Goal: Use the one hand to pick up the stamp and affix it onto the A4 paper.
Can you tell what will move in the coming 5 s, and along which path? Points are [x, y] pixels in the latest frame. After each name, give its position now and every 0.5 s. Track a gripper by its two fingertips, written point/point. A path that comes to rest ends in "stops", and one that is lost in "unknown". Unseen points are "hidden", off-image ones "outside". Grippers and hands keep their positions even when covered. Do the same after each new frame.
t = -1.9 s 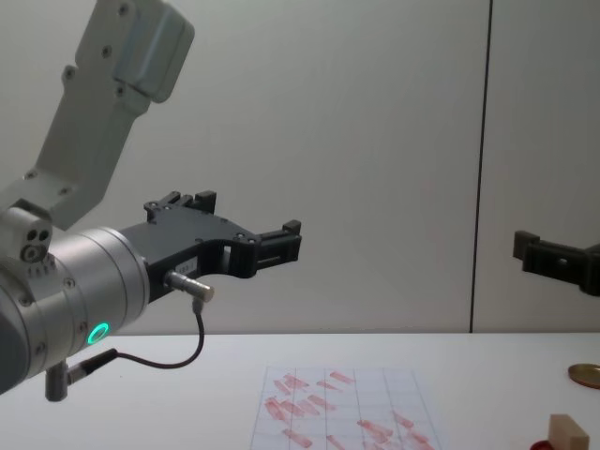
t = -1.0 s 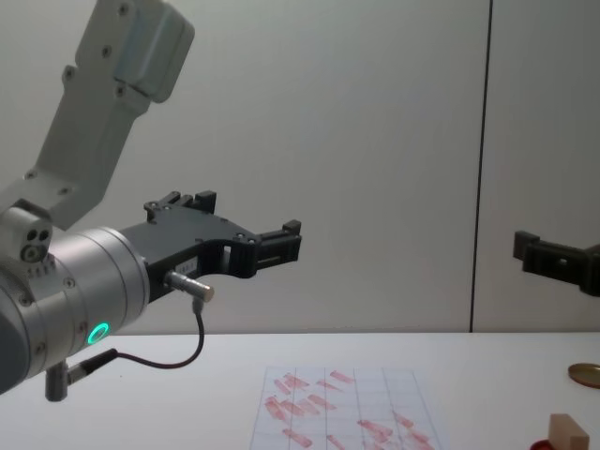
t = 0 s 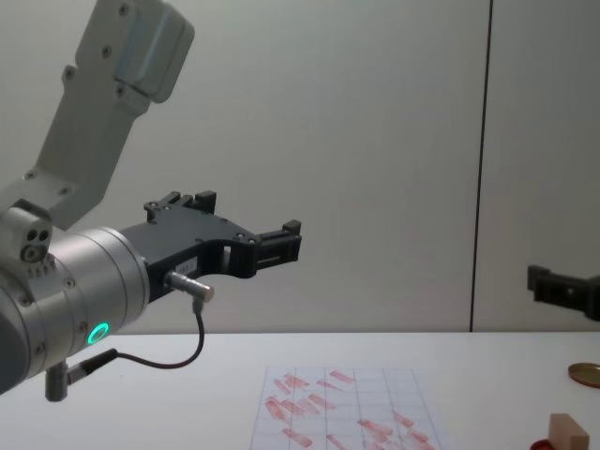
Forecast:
wooden stamp: [568, 437] [568, 437] [568, 437] [568, 437] [567, 438] [565, 439] [563, 440] [571, 442] [565, 404] [530, 375] [471, 373]
robot's right gripper: [529, 279]/outside [535, 318]/outside [544, 356]/outside [544, 391]/outside [532, 418]/outside [535, 431]/[584, 426] [548, 435]/[566, 433] [559, 438]/[577, 437] [554, 398]/[571, 396] [518, 368]/[535, 367] [459, 365]/[475, 363]

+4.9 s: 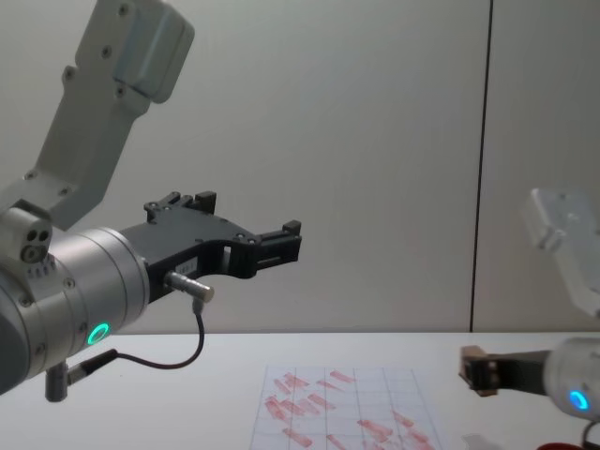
wooden stamp: [478, 371] [442, 378] [427, 396] [423, 403] [420, 410] [419, 412] [413, 367] [421, 294] [474, 293] [539, 342] [579, 406]
robot's right gripper: [467, 365]/[483, 363] [430, 372]/[446, 369] [415, 389]/[430, 386] [407, 405]/[422, 402] [408, 414]/[422, 411] [409, 416]/[424, 413] [405, 374]/[420, 372] [408, 285]/[422, 284] [459, 275]/[475, 274] [530, 335]/[547, 334] [577, 407]/[595, 406]

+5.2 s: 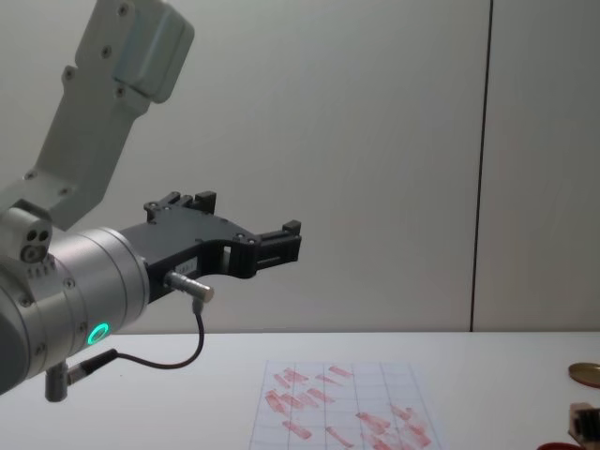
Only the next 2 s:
wooden stamp: [588, 429] [582, 438] [577, 444] stops
robot's right gripper: [578, 425]/[596, 423] [558, 433]/[581, 432] [535, 424]/[594, 420] [534, 370]/outside [554, 306]/outside

